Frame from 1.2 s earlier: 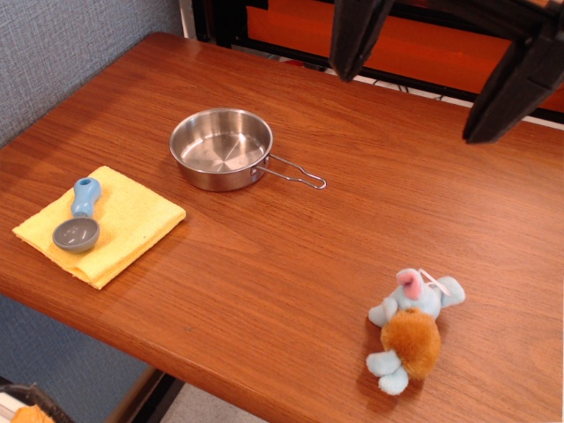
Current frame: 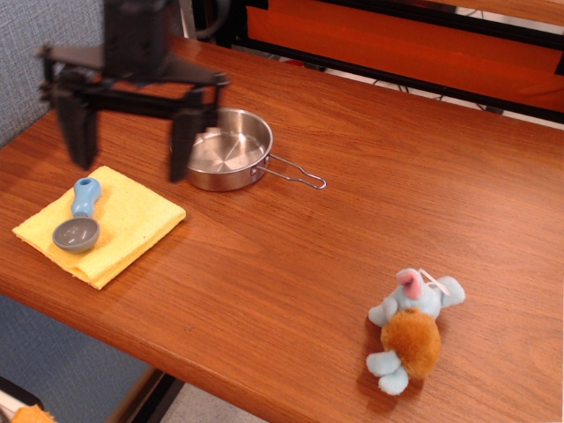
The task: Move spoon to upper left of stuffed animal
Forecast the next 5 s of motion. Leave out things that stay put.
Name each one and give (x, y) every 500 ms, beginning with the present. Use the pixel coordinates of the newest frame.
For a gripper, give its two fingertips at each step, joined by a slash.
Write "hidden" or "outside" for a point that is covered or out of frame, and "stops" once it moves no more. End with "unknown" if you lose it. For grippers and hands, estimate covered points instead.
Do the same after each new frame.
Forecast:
gray spoon with blue handle: (80, 217) (80, 217) (80, 217) (80, 217) (81, 218) (74, 191) (98, 137) (218, 131) (341, 186) (375, 226) (376, 241)
black robot gripper: (86, 168)/(175, 181) (66, 179)/(147, 184) (47, 190)/(120, 188) (48, 203)/(106, 199) (62, 219)/(103, 215) (59, 199)/(94, 198) (80, 143)/(117, 145) (200, 133)/(236, 137) (322, 185)/(358, 191) (356, 223)/(392, 232) (356, 235)/(393, 245)

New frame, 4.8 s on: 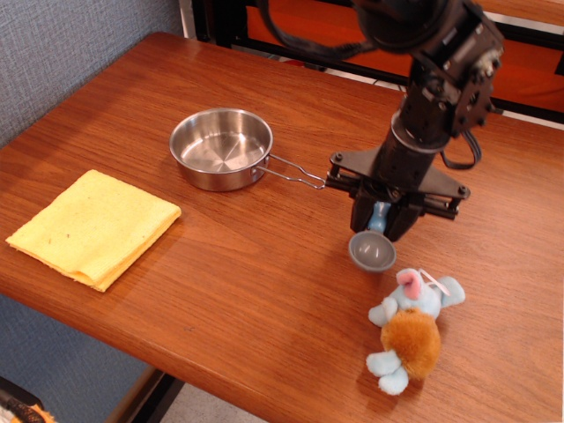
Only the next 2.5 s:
gray spoon with blue handle: (375, 234) (377, 248) stops
black robot gripper: (357, 231)/(391, 241) (352, 232)/(397, 243) (338, 199)/(402, 213) (296, 159)/(366, 174) (236, 115)/(304, 129) (189, 79)/(254, 93)

